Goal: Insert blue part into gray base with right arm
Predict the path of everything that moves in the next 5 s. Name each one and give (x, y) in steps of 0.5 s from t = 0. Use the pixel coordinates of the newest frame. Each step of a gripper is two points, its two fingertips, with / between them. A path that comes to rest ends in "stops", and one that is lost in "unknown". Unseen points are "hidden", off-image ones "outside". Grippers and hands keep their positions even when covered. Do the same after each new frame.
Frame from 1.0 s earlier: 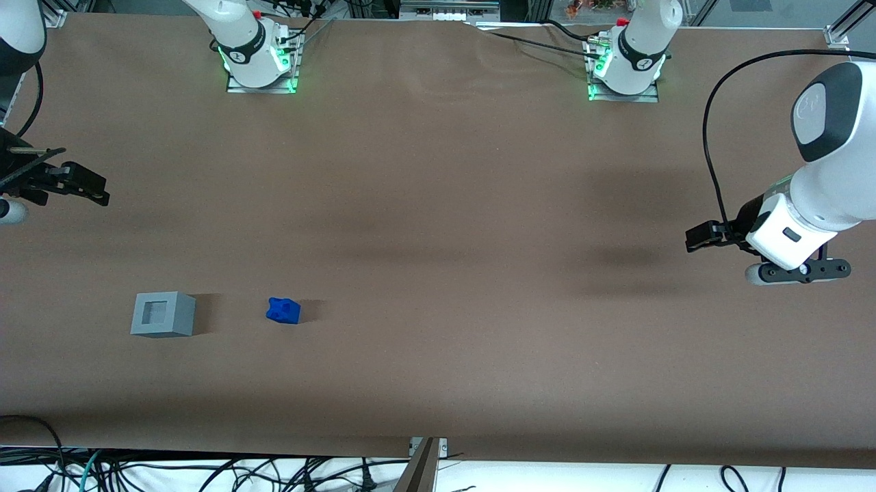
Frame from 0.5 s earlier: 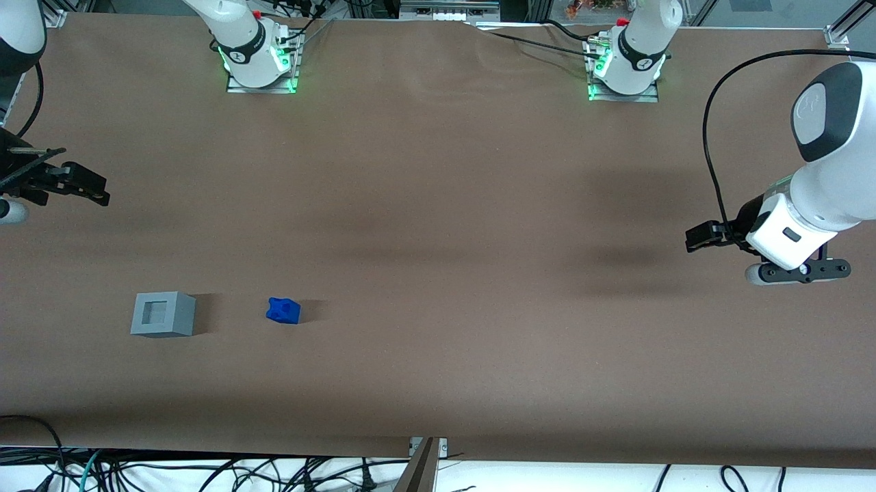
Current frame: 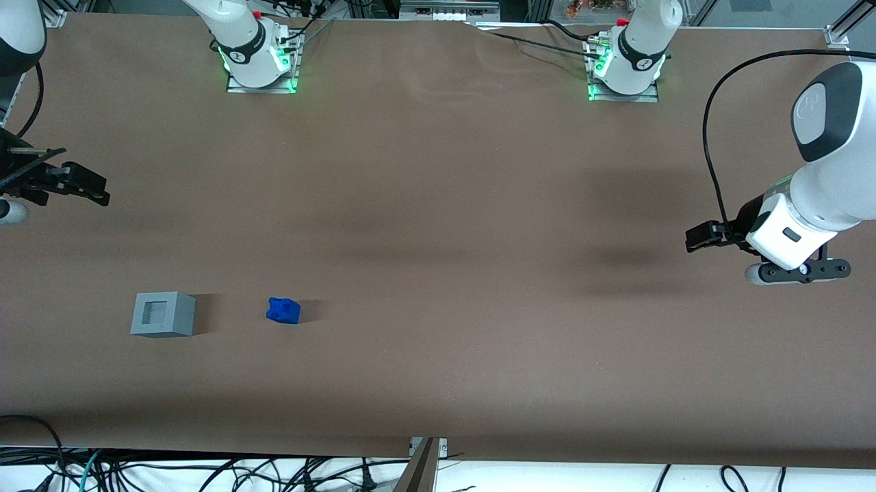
blue part: (283, 312) (283, 312) (283, 312) (283, 312) (283, 312) (283, 312) (283, 312) (283, 312) (283, 312) (285, 313) (242, 311)
gripper: (49, 201)/(105, 201) (49, 201)/(105, 201) (50, 202)/(105, 202) (64, 210)/(118, 210) (119, 253)/(167, 252) (216, 291)/(257, 293) (241, 300)/(280, 303) (249, 307)/(287, 311) (257, 312)/(294, 317) (268, 318)/(291, 321) (249, 317)/(270, 317)

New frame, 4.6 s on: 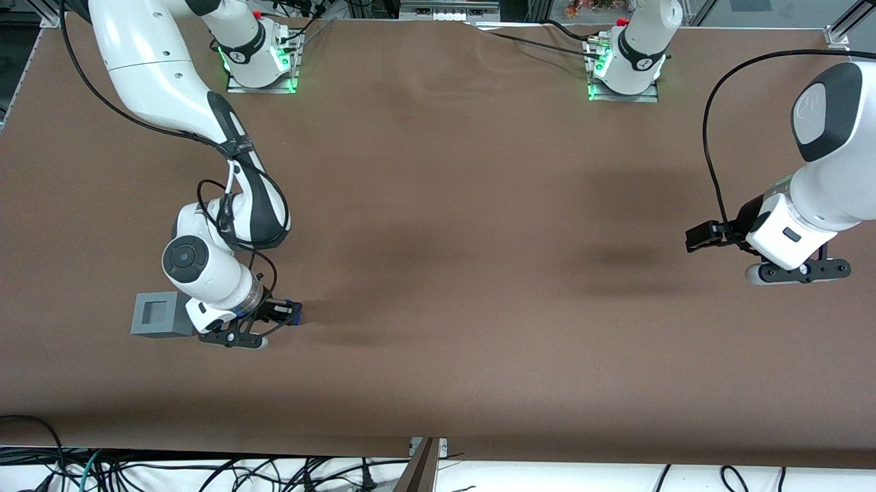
blue part: (286, 313) (227, 310) (167, 307) (151, 307) (146, 309) stops
gripper: (269, 320)/(289, 322) (223, 317)/(245, 317) (138, 319)/(161, 315) (129, 318)/(152, 313) (127, 321)/(149, 317) (127, 322)/(149, 320) (130, 326)/(152, 324) (115, 332)/(156, 329) (94, 309)/(142, 301) (52, 259)/(109, 249) (56, 214)/(112, 204)

